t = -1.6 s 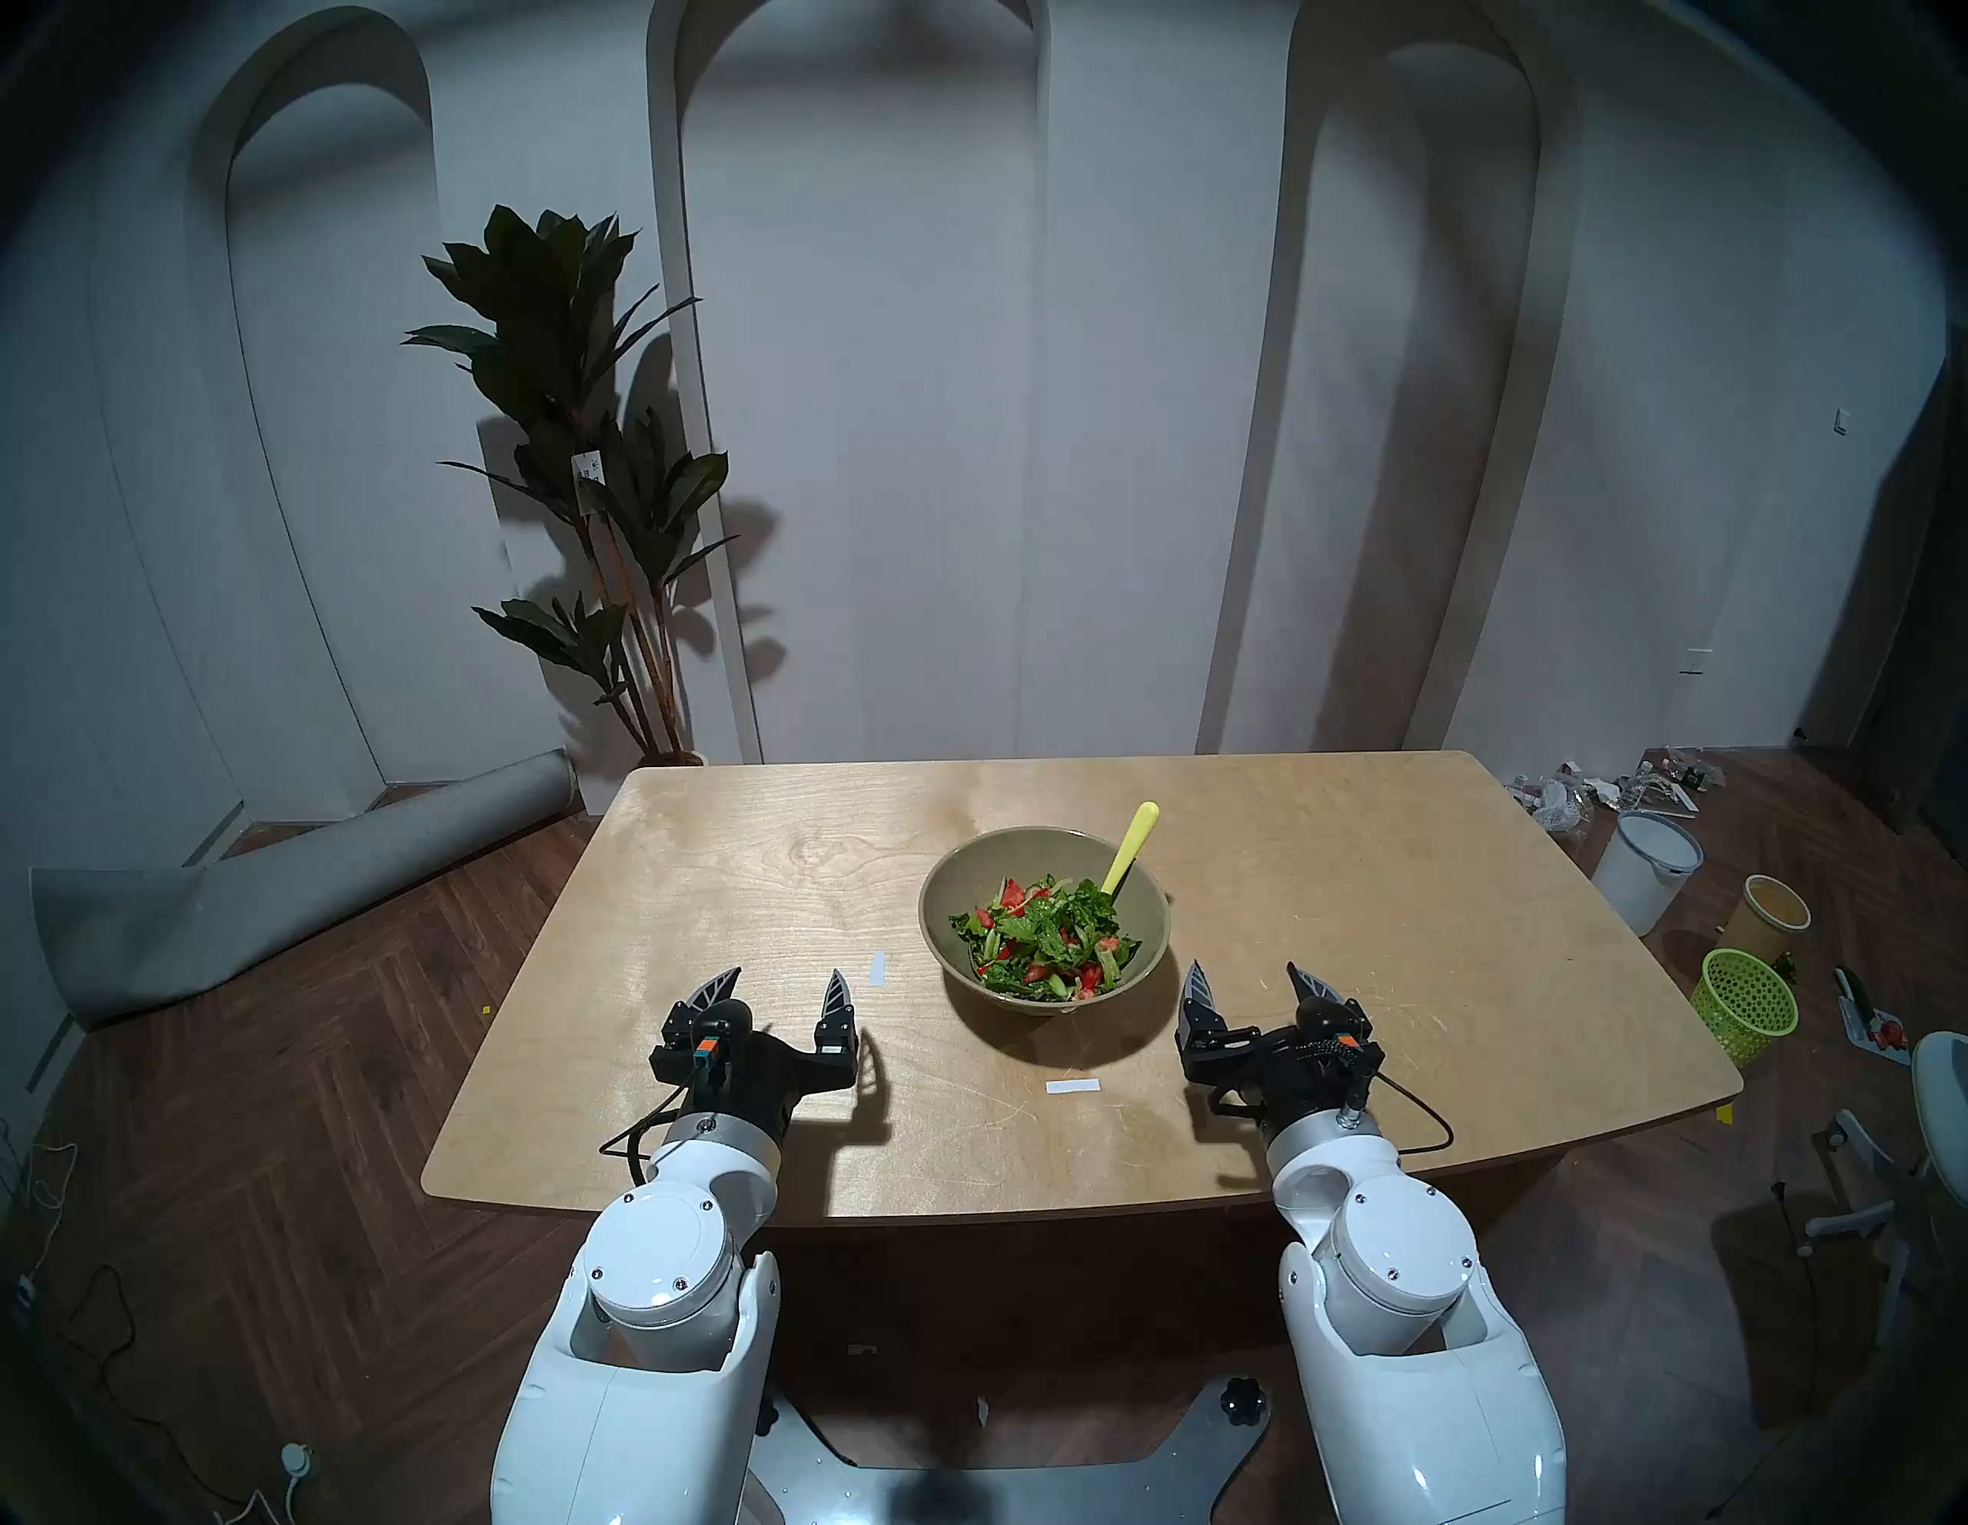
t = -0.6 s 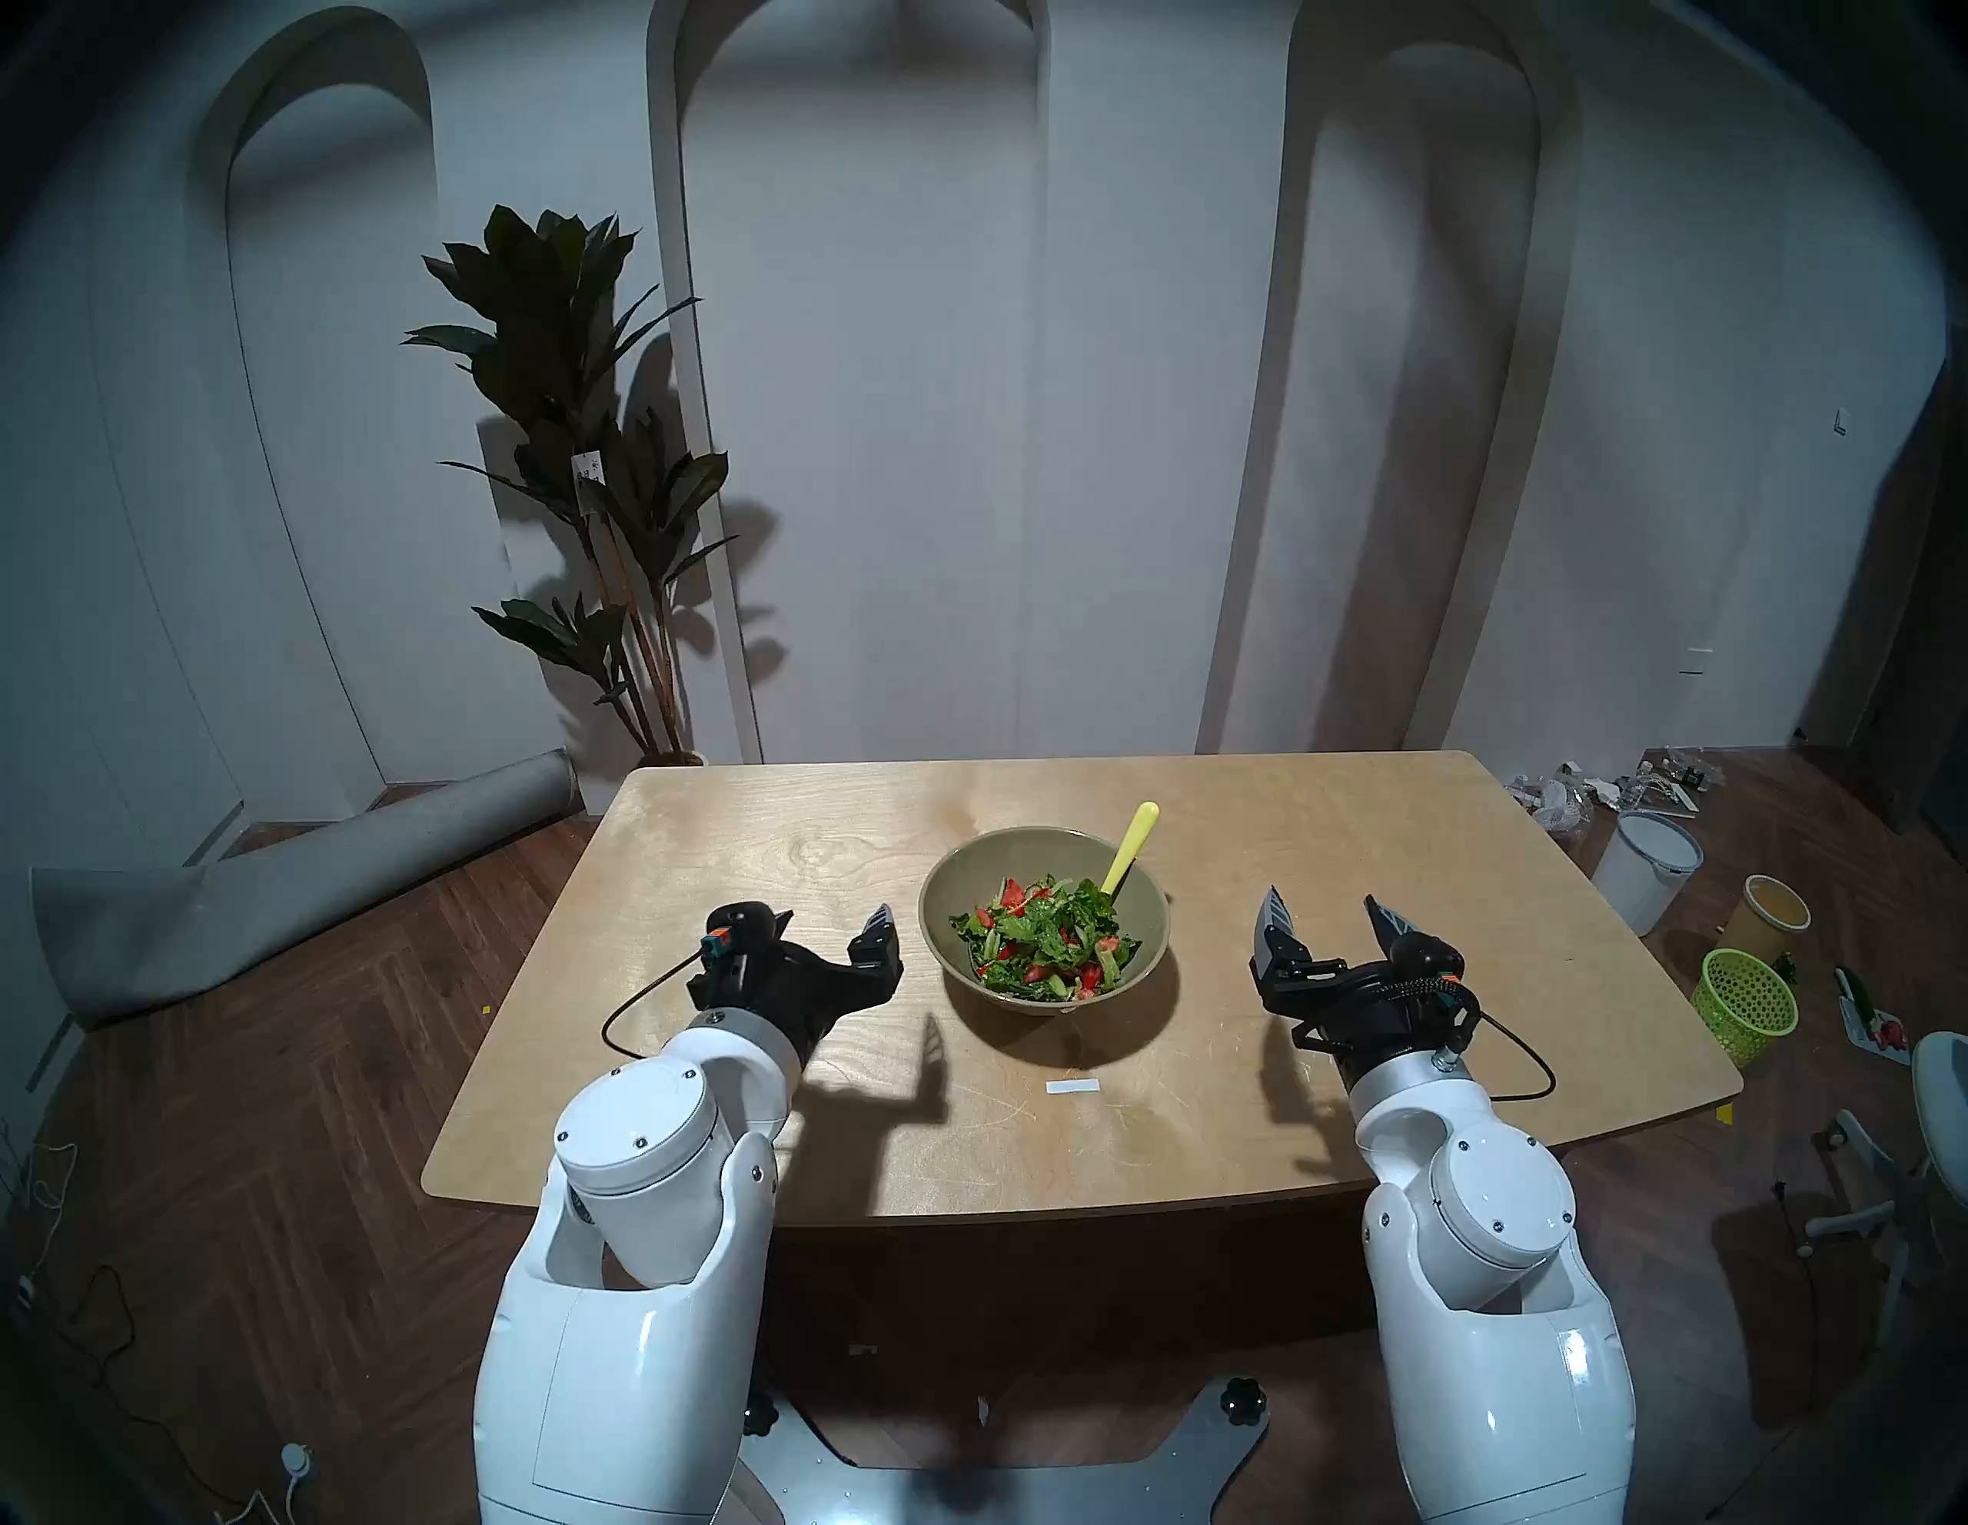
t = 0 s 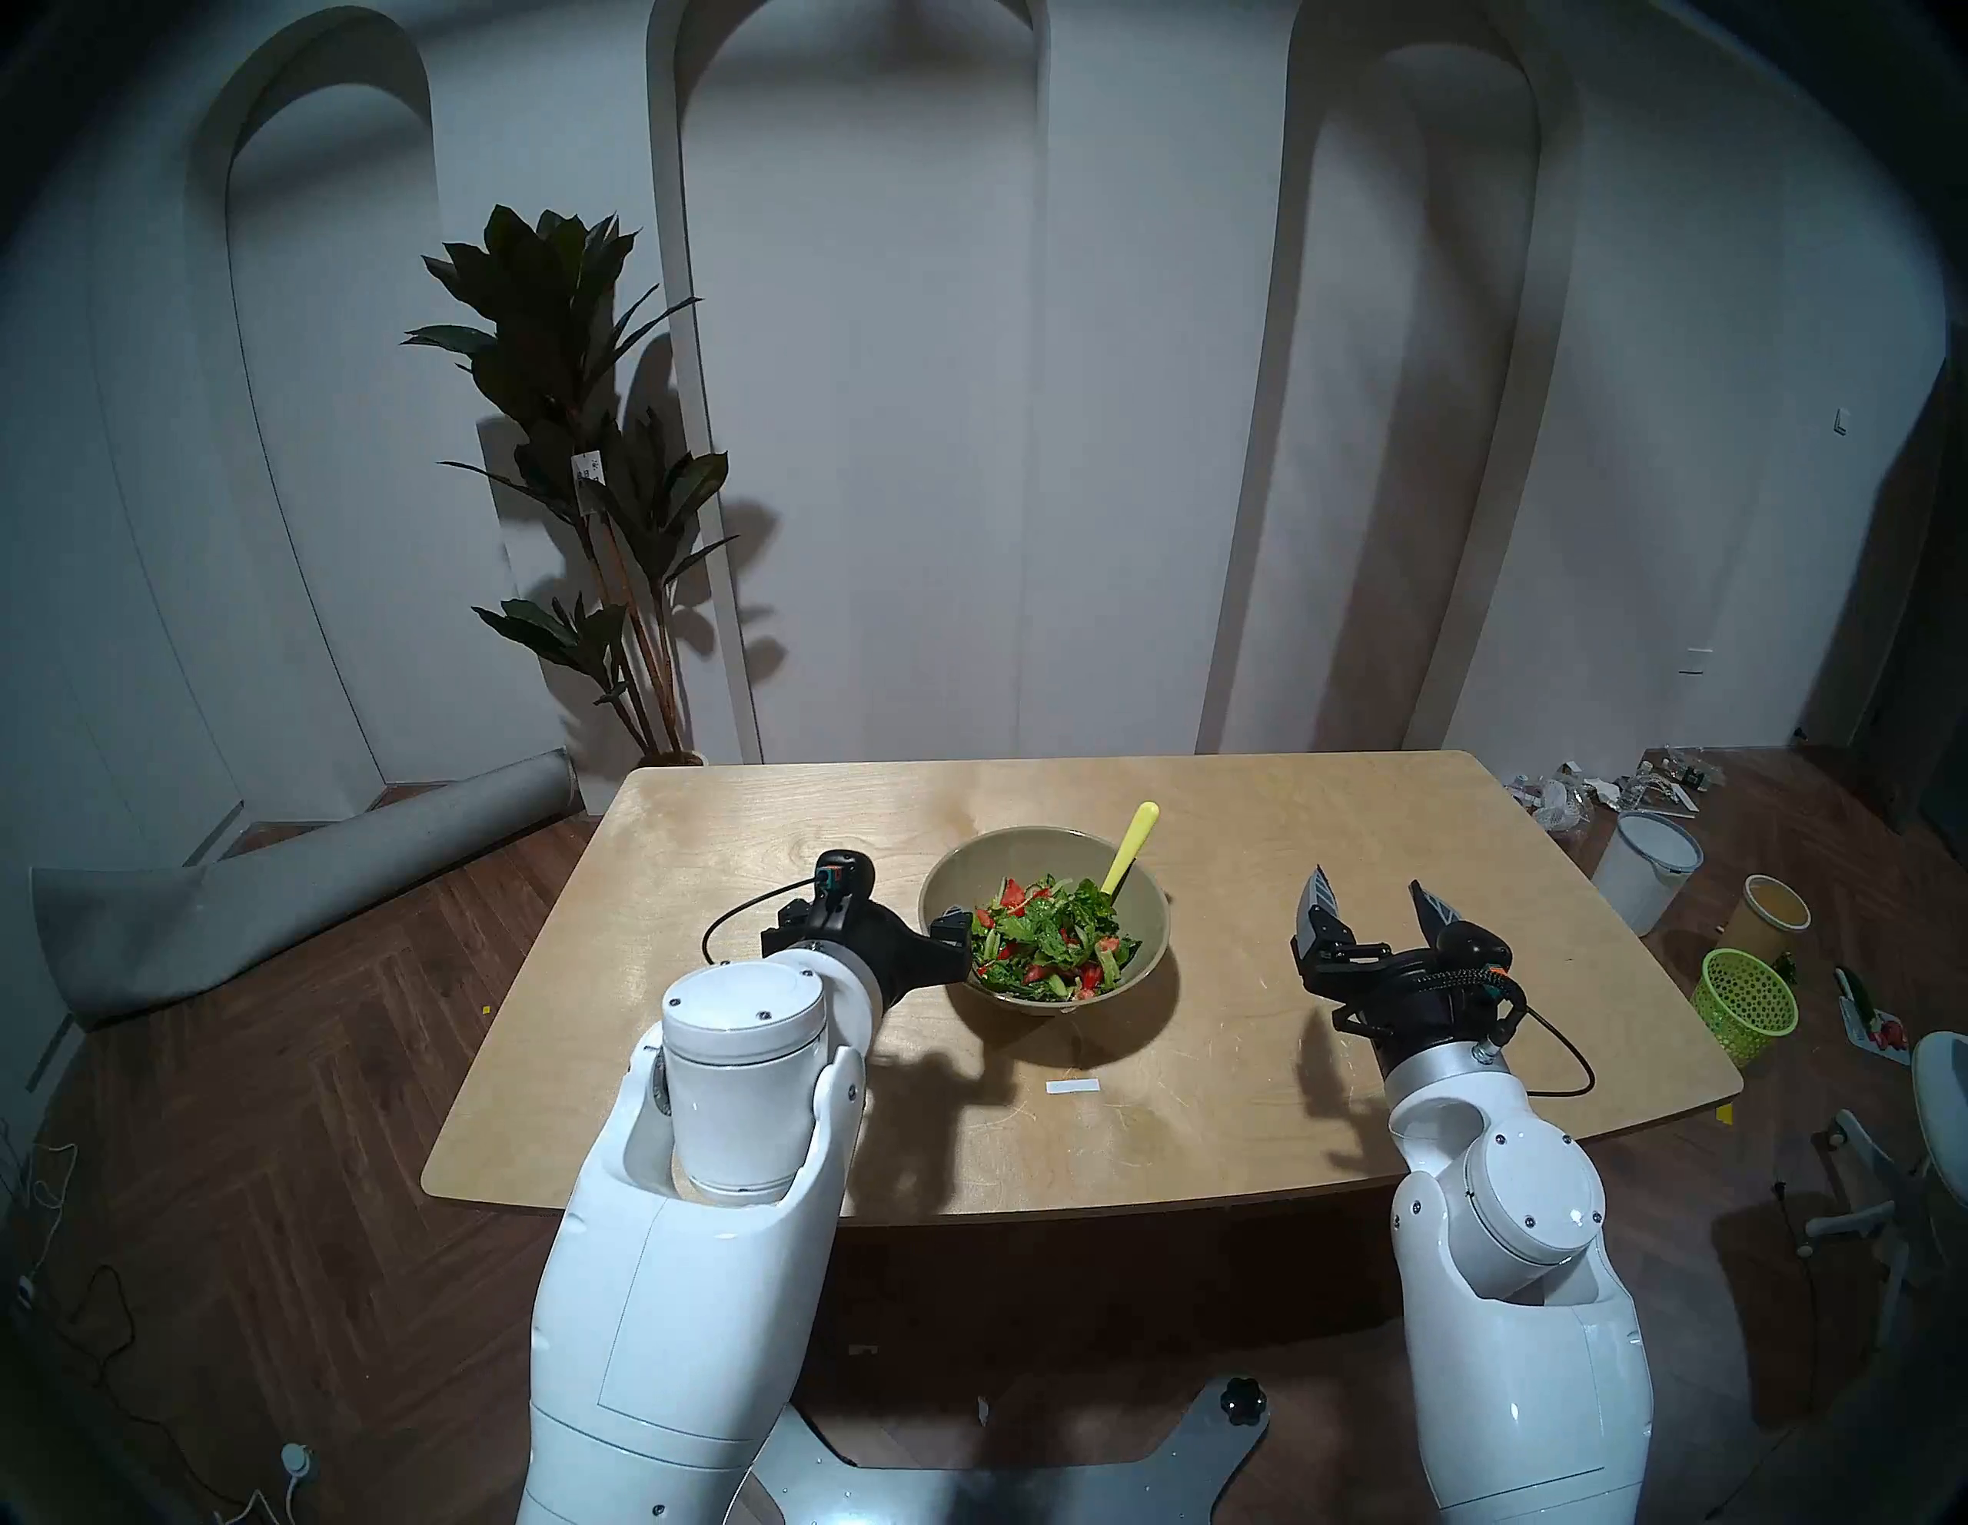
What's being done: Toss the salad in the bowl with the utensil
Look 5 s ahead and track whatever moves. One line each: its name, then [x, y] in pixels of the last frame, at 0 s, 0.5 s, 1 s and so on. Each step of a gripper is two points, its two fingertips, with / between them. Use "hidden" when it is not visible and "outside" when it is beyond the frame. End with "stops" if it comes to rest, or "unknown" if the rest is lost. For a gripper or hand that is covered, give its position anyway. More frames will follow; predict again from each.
robot's left gripper: [864, 898]/[956, 907] [894, 894]/[984, 904] [880, 896]/[965, 899] [874, 877]/[957, 871] [879, 906]/[960, 899] [886, 926]/[955, 919] [911, 932]/[941, 929] [922, 935]/[925, 935] stops
robot's right gripper: [1404, 892]/[1314, 878] [1425, 896]/[1335, 876] [1443, 902]/[1353, 878] [1438, 901]/[1349, 878] [1431, 896]/[1341, 873] [1429, 892]/[1339, 870] [1434, 889]/[1344, 866] [1429, 886]/[1341, 862] [1356, 839]/[1282, 811] [1312, 792]/[1253, 768] [1253, 826]/[1205, 807]

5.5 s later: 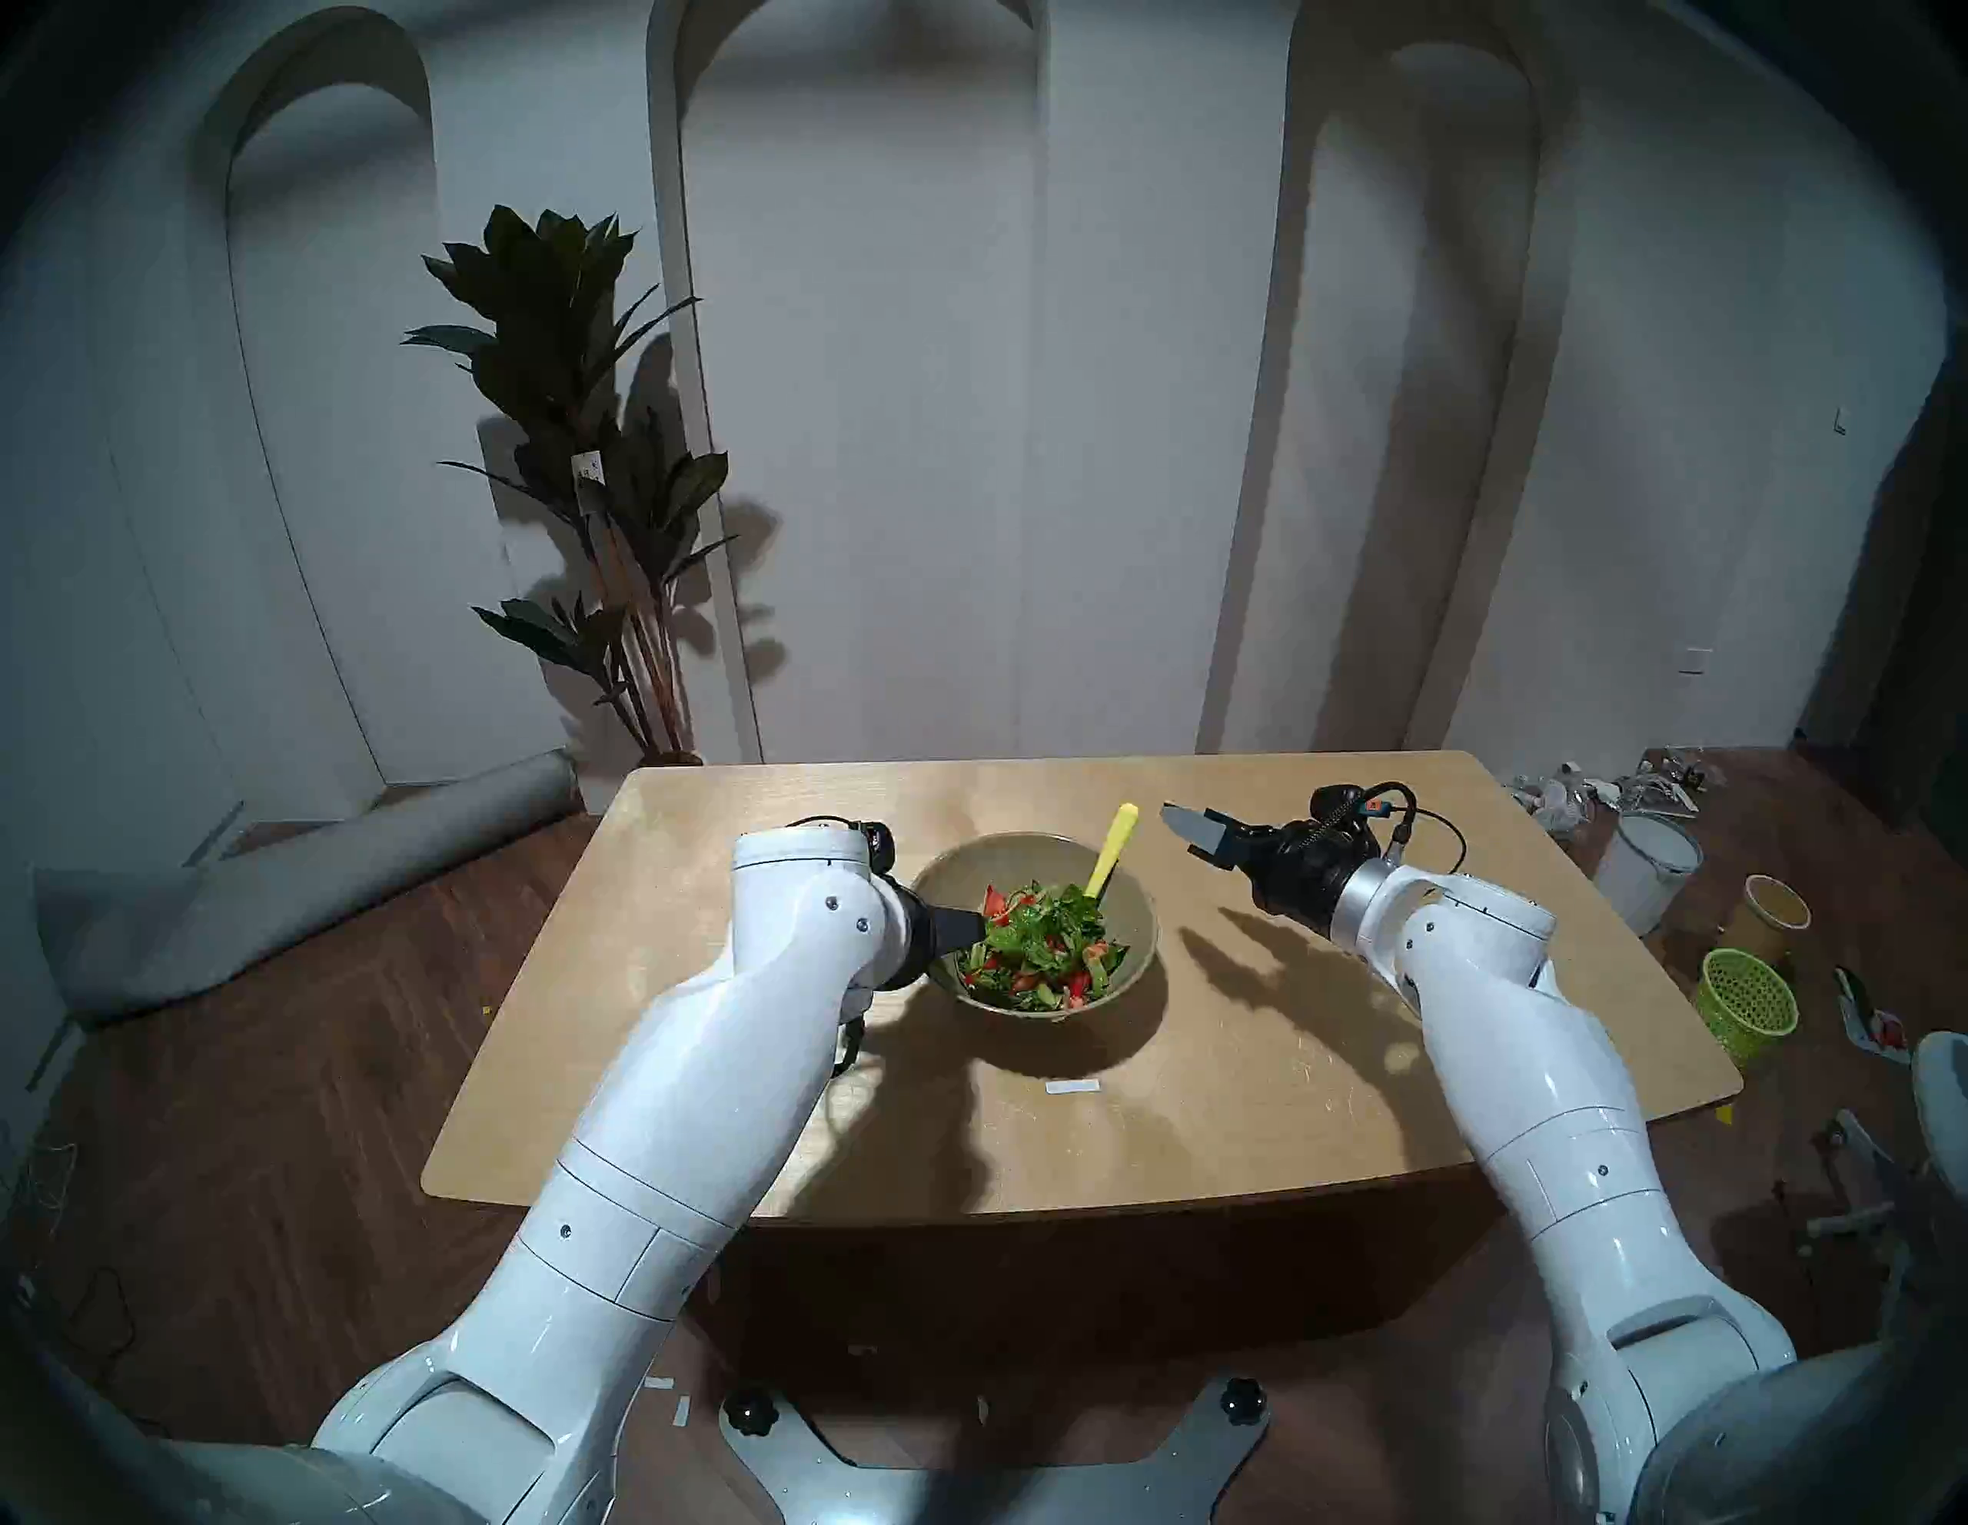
yellow plastic spoon: [1101, 873] [1101, 873] [1100, 873] [1098, 873] [1098, 869] [1101, 847] [1105, 833] [1109, 864] [1090, 877] stops
robot's right gripper: [1202, 834]/[1158, 817] [1166, 835]/[1125, 819] [1125, 838]/[1088, 827] [1113, 833]/[1079, 827] [1101, 828]/[1097, 828] [1110, 795]/[1109, 795] [1112, 771]/[1111, 771] [1121, 816]/[1120, 816] [1086, 834]/[1085, 834] stops

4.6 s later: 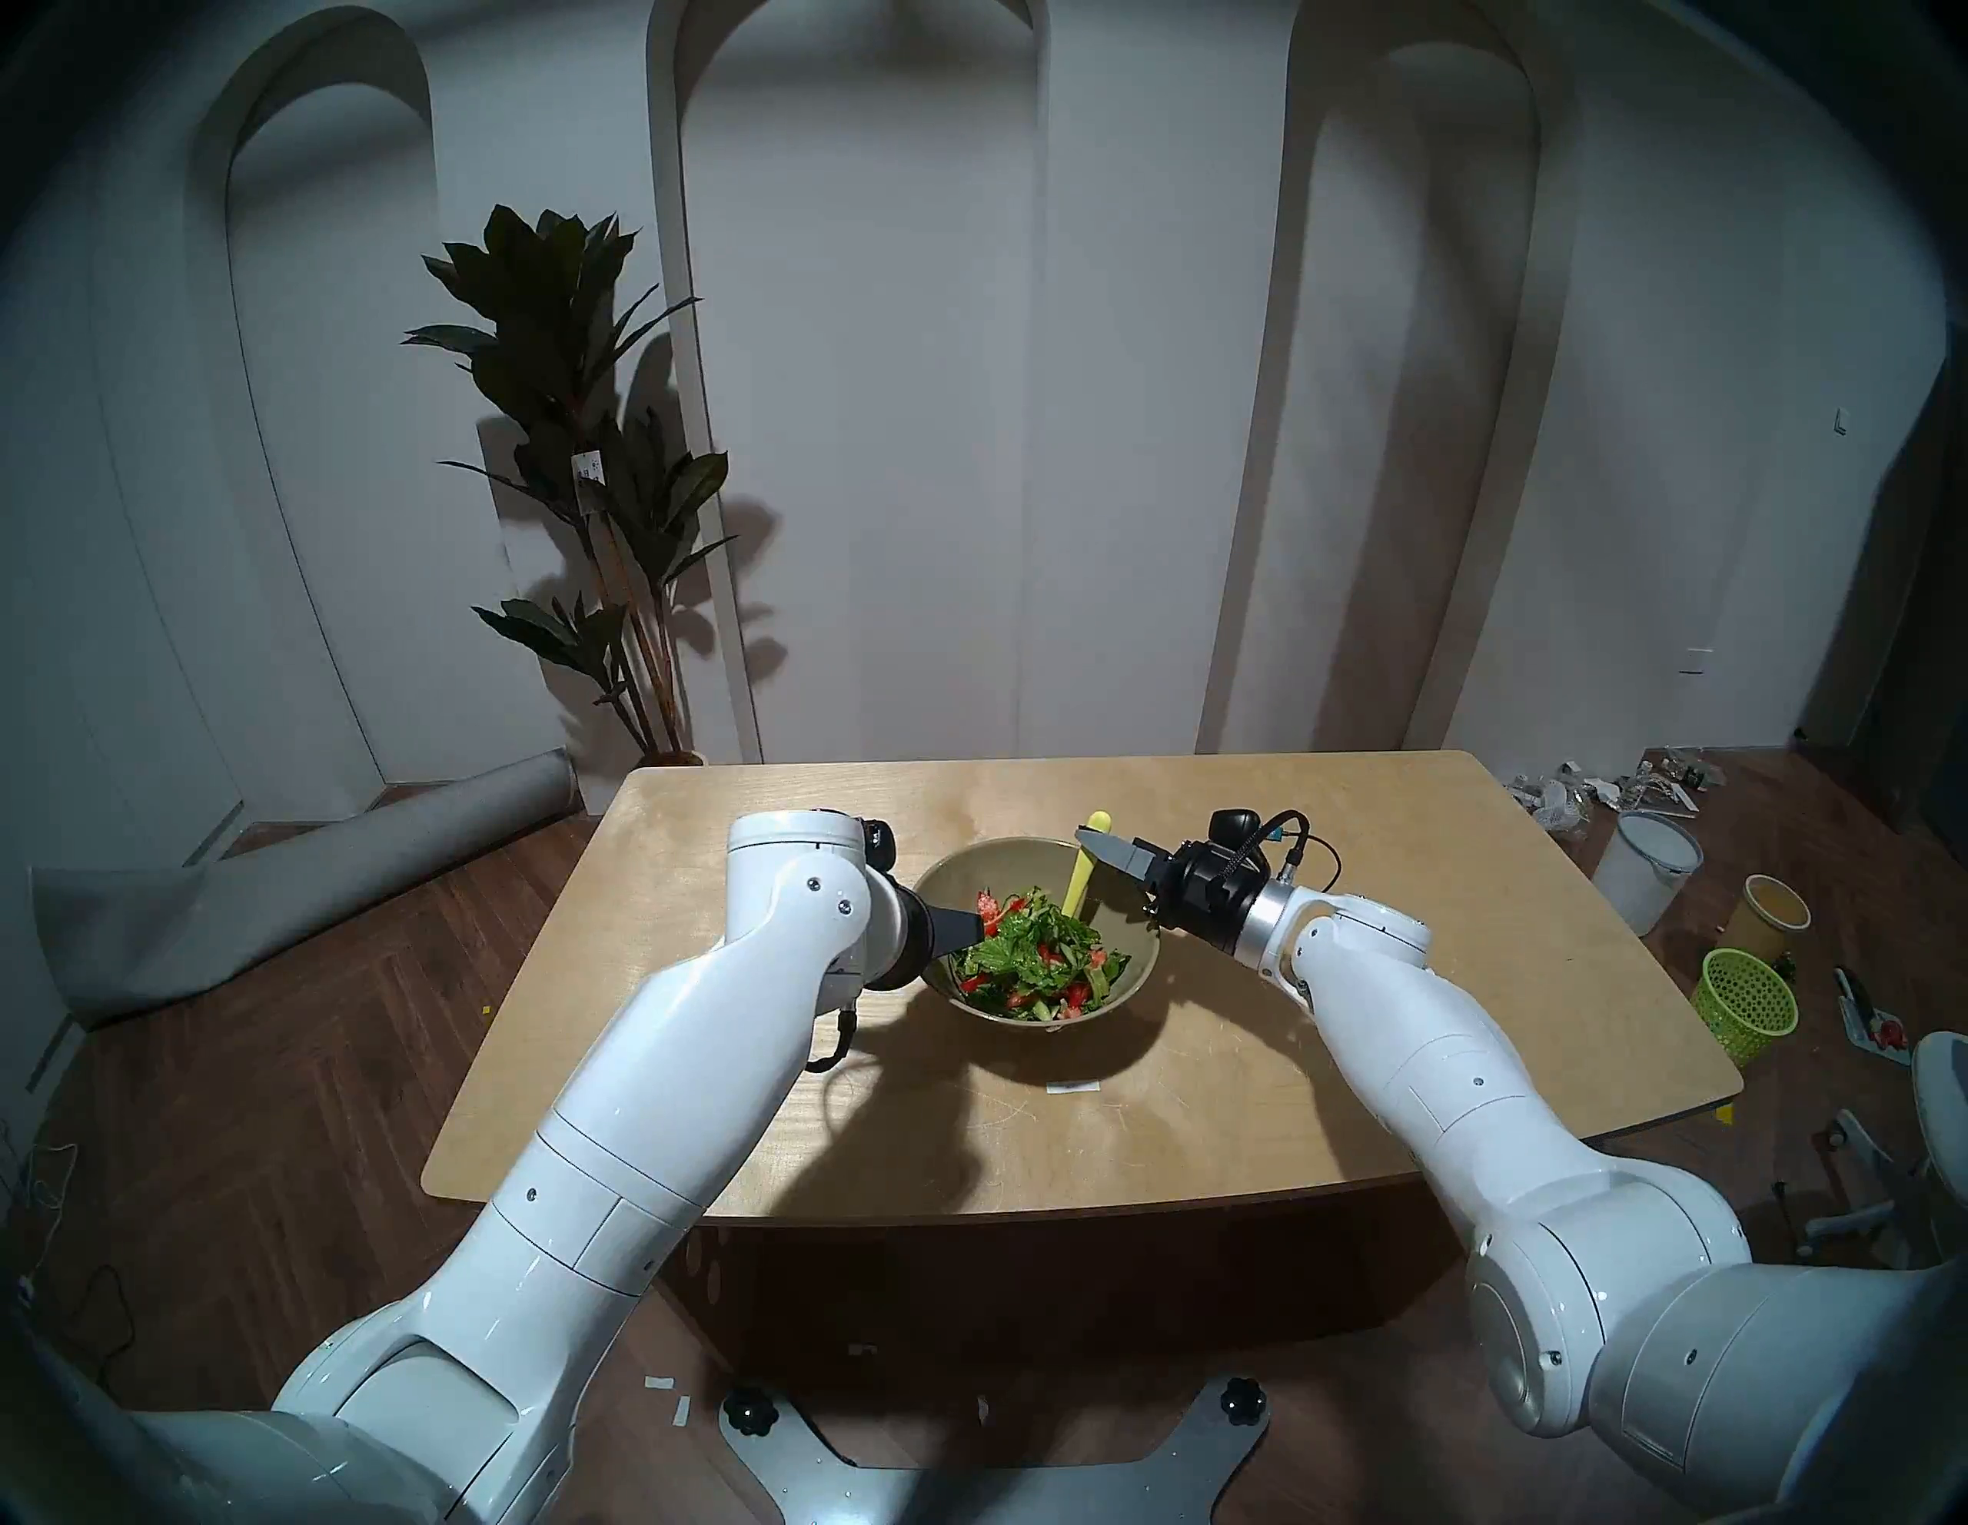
yellow plastic spoon: [1079, 885] [1091, 877] [1103, 868] [1109, 856] [1087, 835] [1092, 840] [1085, 867] [1059, 882] [1052, 885] [1049, 876] [1047, 865]
robot's right gripper: [1074, 842]/[1073, 841] [1076, 843]/[1075, 842] [1107, 824]/[1106, 823] [1116, 807]/[1116, 806] [1104, 780]/[1103, 779] [1095, 784]/[1094, 784] [1085, 817]/[1084, 817] [1037, 833]/[1036, 833] [1031, 834]/[1030, 834] [1047, 821]/[1046, 821] [1050, 805]/[1049, 804]

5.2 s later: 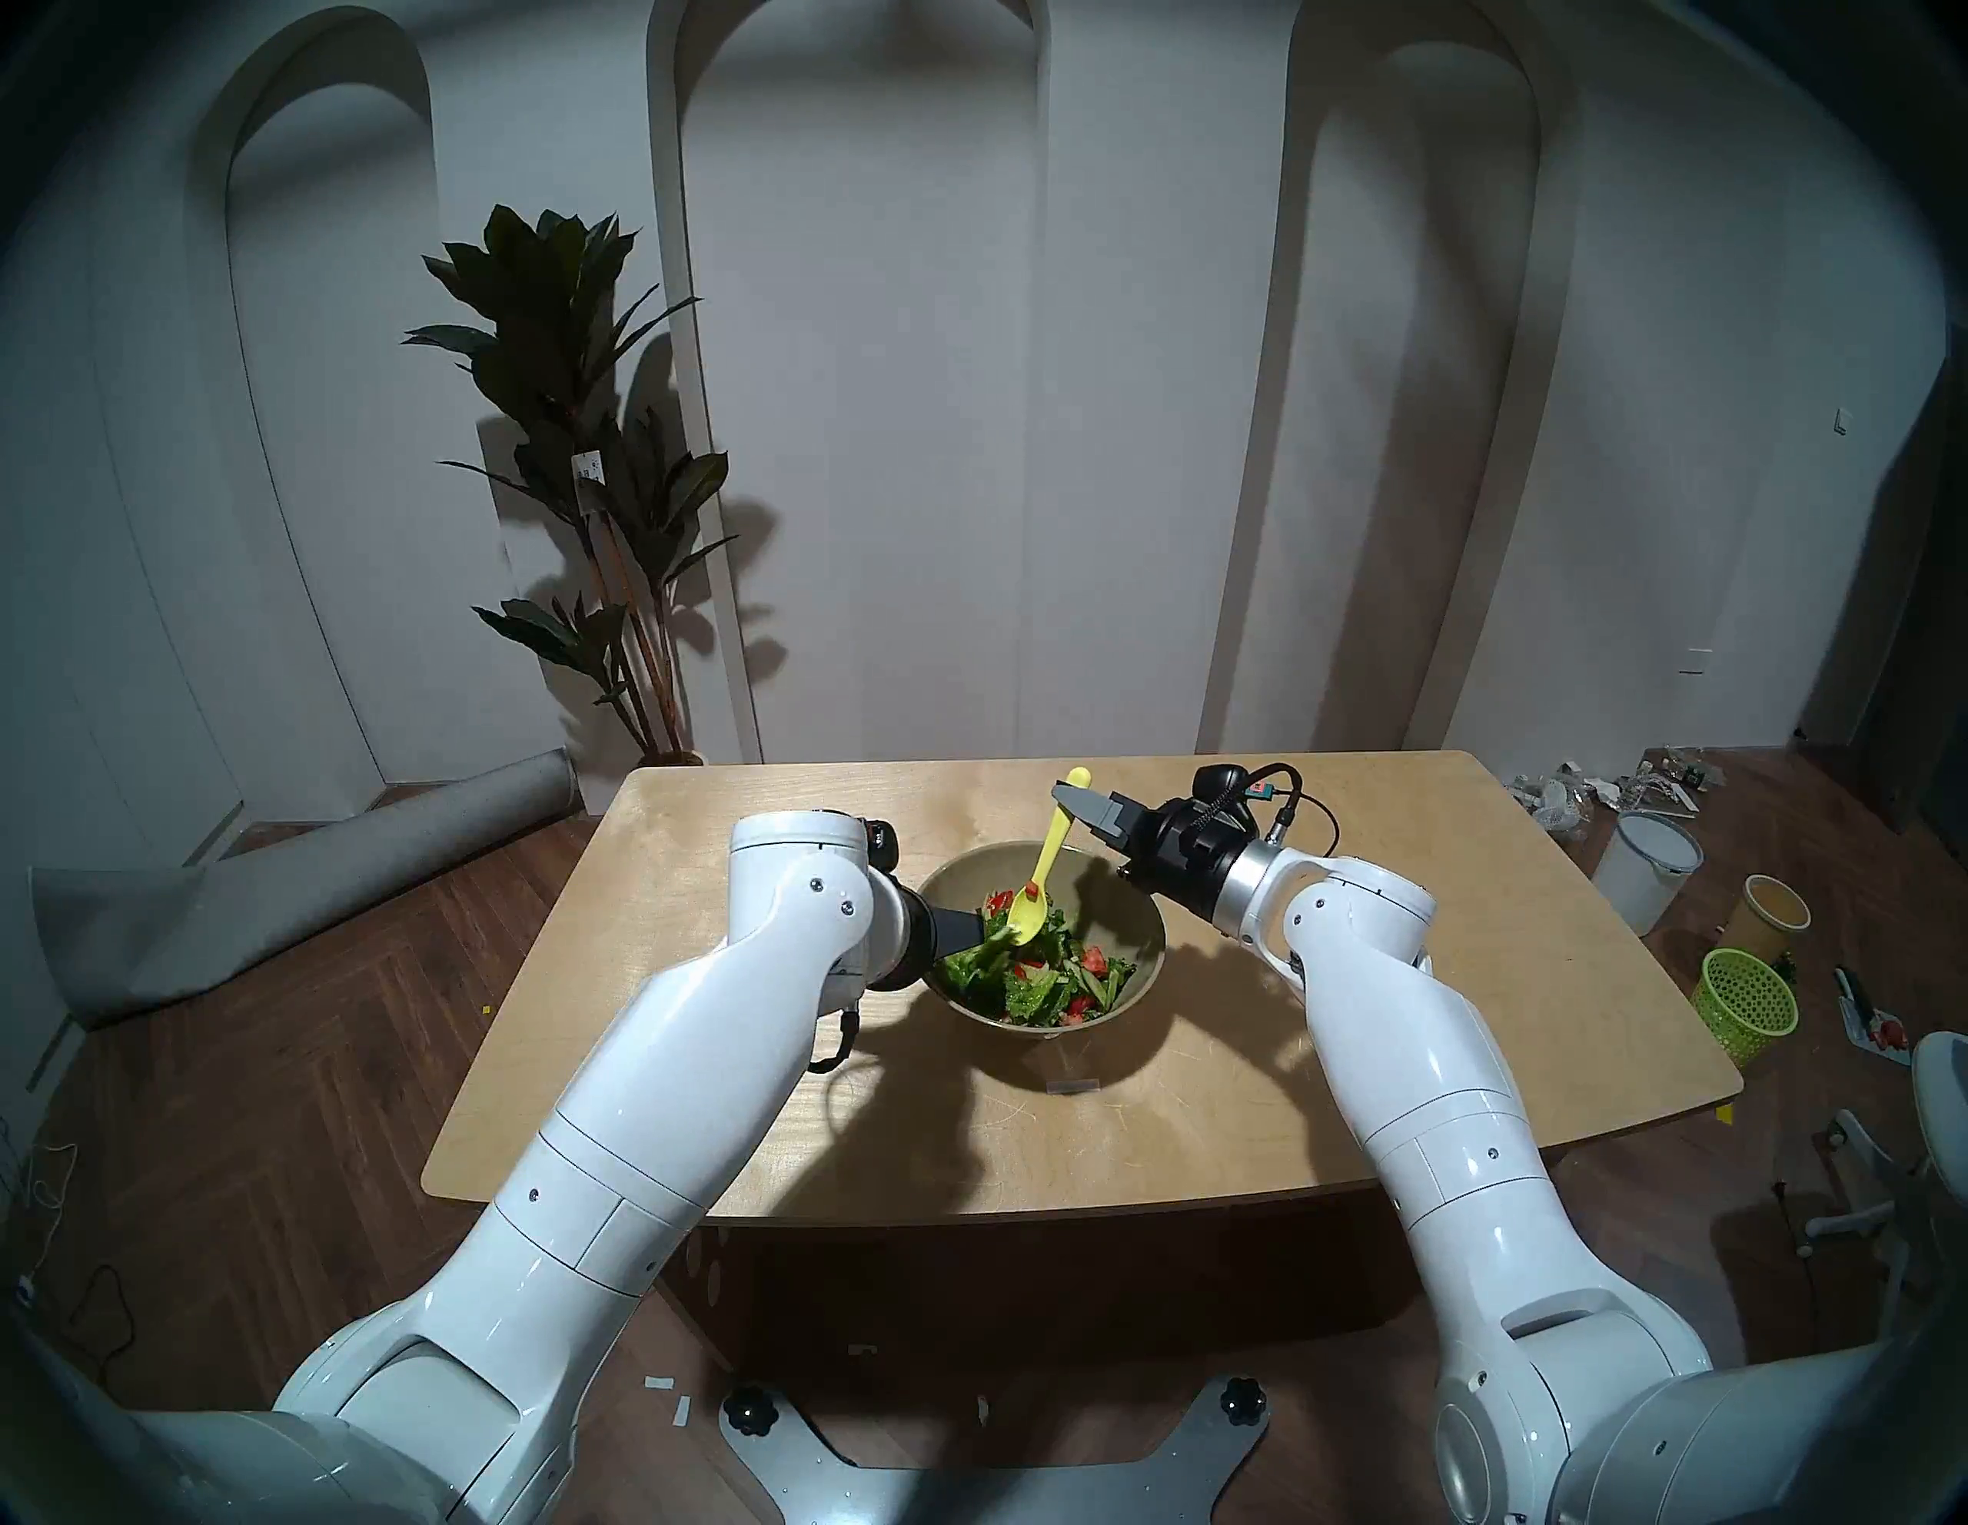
yellow plastic spoon: [1045, 861] [1064, 827] [1052, 873] [1033, 900] [1036, 916] [1040, 855] [1032, 823] [1006, 835] [1039, 832] [1068, 852] [1068, 884]
robot's right gripper: [1051, 797]/[1049, 796] [1064, 763]/[1062, 762] [1053, 809]/[1052, 808] [1003, 856]/[1002, 856] [1032, 864]/[1030, 866] [1045, 804]/[1043, 806] [1013, 762]/[1011, 763] [992, 775]/[990, 775] [1039, 777]/[1037, 778] [1076, 790]/[1075, 790] [1050, 830]/[1048, 831]

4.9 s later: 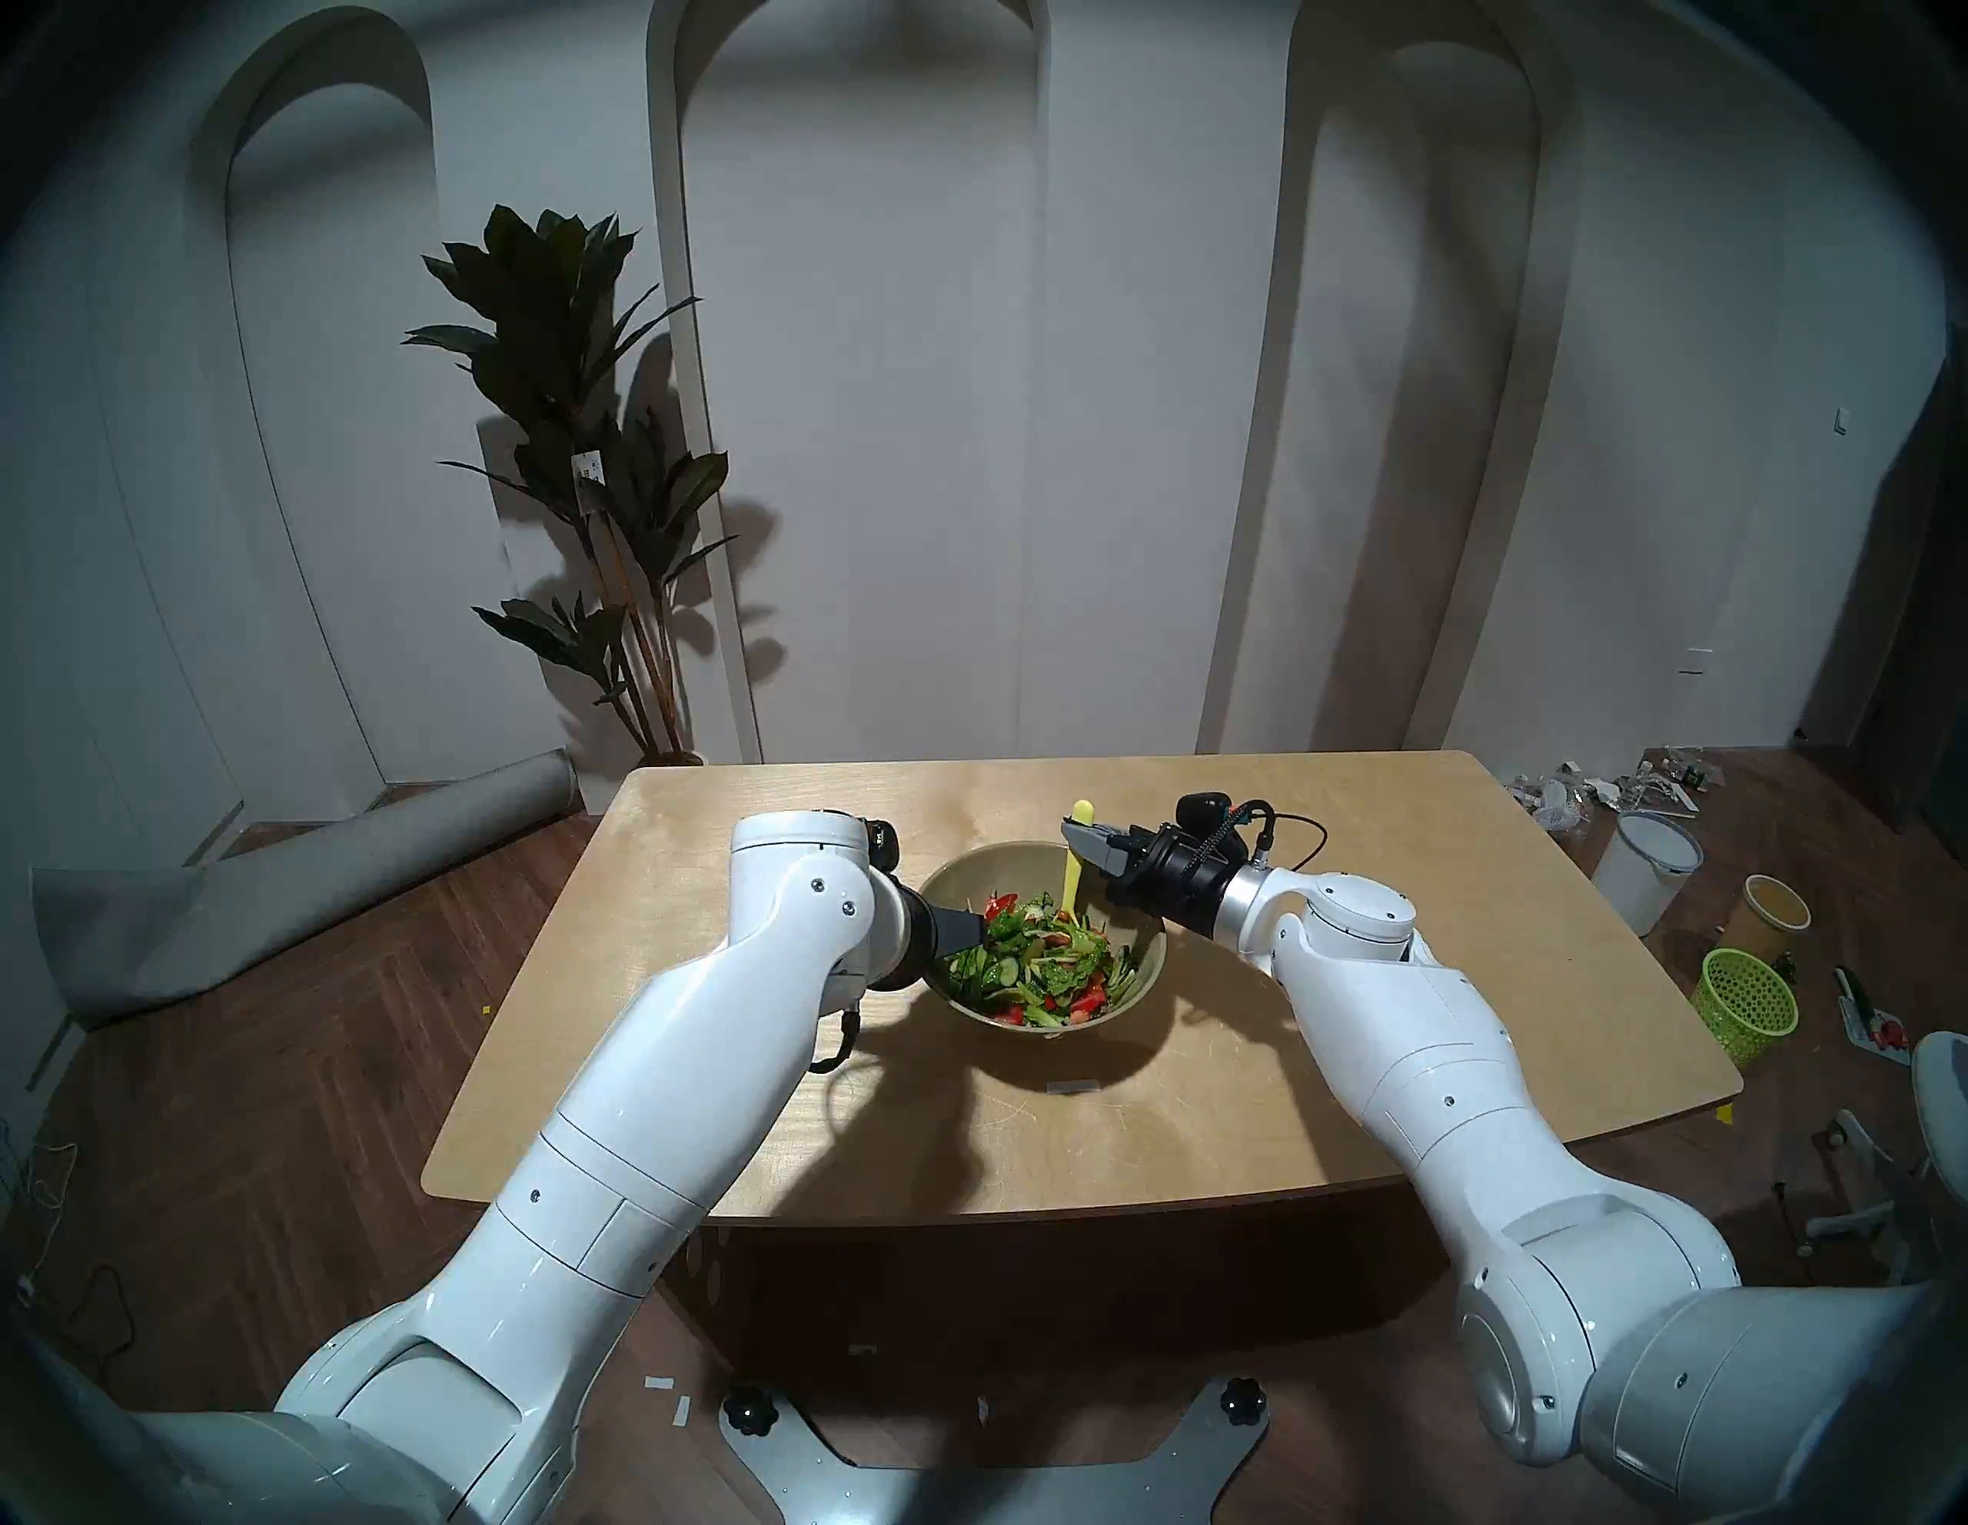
yellow plastic spoon: [1070, 885] [1061, 877] [1057, 870] [1065, 866] [1055, 861] [1058, 852] [1084, 838] [1124, 822] [1128, 834] [1131, 845] [1112, 879]
robot's right gripper: [1059, 832]/[1057, 833] [1022, 830]/[1021, 831] [1047, 817]/[1046, 817] [1054, 813]/[1053, 813] [1046, 809]/[1045, 809] [1069, 791]/[1068, 790] [1061, 787]/[1060, 787] [1125, 774]/[1124, 775] [1107, 828]/[1106, 829] [1122, 791]/[1121, 791] [1098, 823]/[1096, 824]

